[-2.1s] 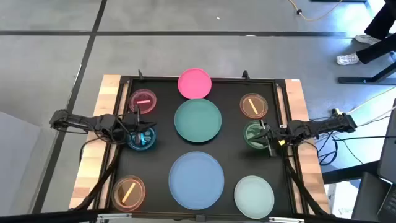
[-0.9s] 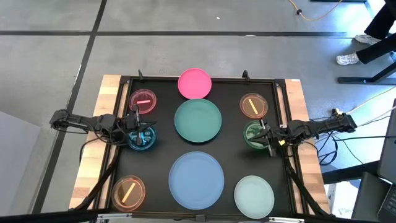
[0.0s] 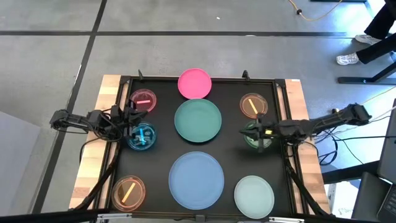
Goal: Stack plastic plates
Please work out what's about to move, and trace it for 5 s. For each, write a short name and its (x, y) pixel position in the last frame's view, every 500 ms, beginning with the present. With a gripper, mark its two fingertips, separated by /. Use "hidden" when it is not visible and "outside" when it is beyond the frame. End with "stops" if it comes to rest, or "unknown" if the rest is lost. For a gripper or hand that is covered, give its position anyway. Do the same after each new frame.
teal plate: (198, 121) (198, 121) (198, 121) (199, 121) (202, 124) (204, 138) (204, 158) (203, 172) (200, 175) (197, 178) (197, 178)
right gripper: (239, 130)/(239, 132) (226, 133)/(226, 136) (222, 121)/(223, 128) (219, 122)/(222, 128) (219, 124)/(221, 127) (217, 130)/(218, 132) (212, 138)/(213, 140) (212, 146)/(214, 147) (219, 153)/(225, 151) (226, 160)/(235, 155) (221, 139)/(229, 138)

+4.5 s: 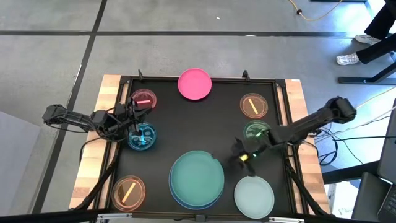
pink plate: (194, 84) (194, 84) (194, 84) (195, 84) (195, 84) (196, 85) (206, 79) (196, 96) (192, 140) (198, 170) (197, 170)
left gripper: (152, 107)/(153, 108) (152, 106)/(153, 108) (152, 106)/(152, 107) (152, 105)/(152, 107) (152, 105)/(152, 107) (152, 105)/(152, 107) (152, 105)/(152, 107) (152, 105)/(152, 107) (152, 107)/(153, 108) (154, 112)/(154, 114) (155, 115)/(155, 117)
right gripper: (226, 160)/(235, 155) (221, 139)/(229, 138) (215, 119)/(222, 122) (211, 107)/(216, 112) (207, 101)/(211, 105) (203, 96)/(205, 99) (204, 92)/(205, 94) (199, 110)/(200, 112) (204, 152)/(205, 155) (212, 177)/(213, 180) (206, 175)/(208, 179)

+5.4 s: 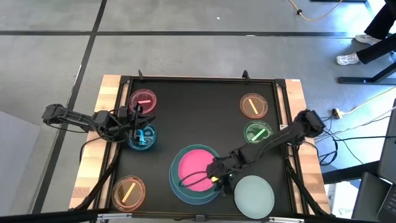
pale mint plate: (254, 197) (254, 197) (254, 197) (254, 197) (249, 196) (240, 196) (205, 167) (201, 169) (197, 170) stops
right gripper: (207, 168)/(212, 177) (234, 176)/(243, 180) (242, 178)/(249, 180) (251, 181)/(255, 180) (256, 182)/(257, 181) (248, 181)/(250, 182) (218, 152)/(220, 154) (222, 149)/(226, 151) (225, 146)/(233, 148) (232, 141)/(238, 145) (244, 133)/(242, 141)

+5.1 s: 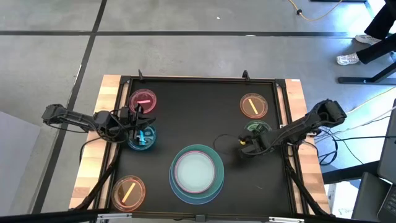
translucent green plate: (258, 134) (255, 133) (243, 132) (227, 145) (211, 157) (195, 170) stops
right gripper: (247, 131)/(243, 141) (246, 138)/(245, 140) (235, 138)/(234, 140) (224, 152)/(223, 155) (212, 167)/(213, 169) (201, 181)/(202, 184) (208, 167)/(211, 180) (221, 144)/(224, 160) (227, 125)/(230, 139) (230, 113)/(233, 124) (239, 106)/(237, 116)

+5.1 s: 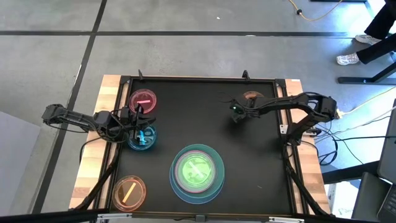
translucent orange plate: (253, 104) (252, 103) (237, 105) (213, 122) (202, 151) (195, 169) stops
left gripper: (156, 118)/(156, 120) (156, 118)/(156, 120) (156, 118)/(156, 120) (156, 118)/(156, 120) (156, 118)/(156, 120) (157, 118)/(157, 120) (158, 122)/(158, 124) (164, 132)/(164, 134) (171, 140)/(171, 142) (172, 144)/(172, 148) (165, 136)/(169, 146)
right gripper: (241, 104)/(238, 115) (243, 108)/(241, 110) (230, 110)/(229, 113) (212, 127)/(212, 130) (206, 158)/(207, 161) (202, 177)/(203, 180) (204, 176)/(207, 182) (213, 172)/(216, 181) (218, 163)/(221, 173) (218, 159)/(221, 168) (218, 159)/(221, 168)

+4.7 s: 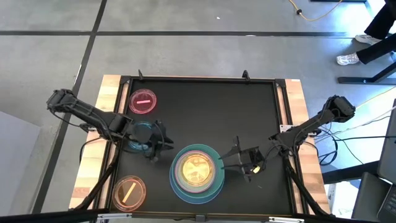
translucent blue plate: (142, 136) (142, 136) (142, 136) (142, 136) (143, 135) (154, 140) (177, 155) (192, 164) stops
left gripper: (173, 142)/(173, 148) (160, 131)/(166, 144) (151, 136)/(158, 146) (149, 139)/(153, 145) (148, 141)/(150, 143) (154, 146)/(156, 148) (171, 161)/(172, 163) (184, 172)/(185, 173) (184, 169)/(186, 172) (175, 150)/(179, 157) (165, 131)/(172, 142)

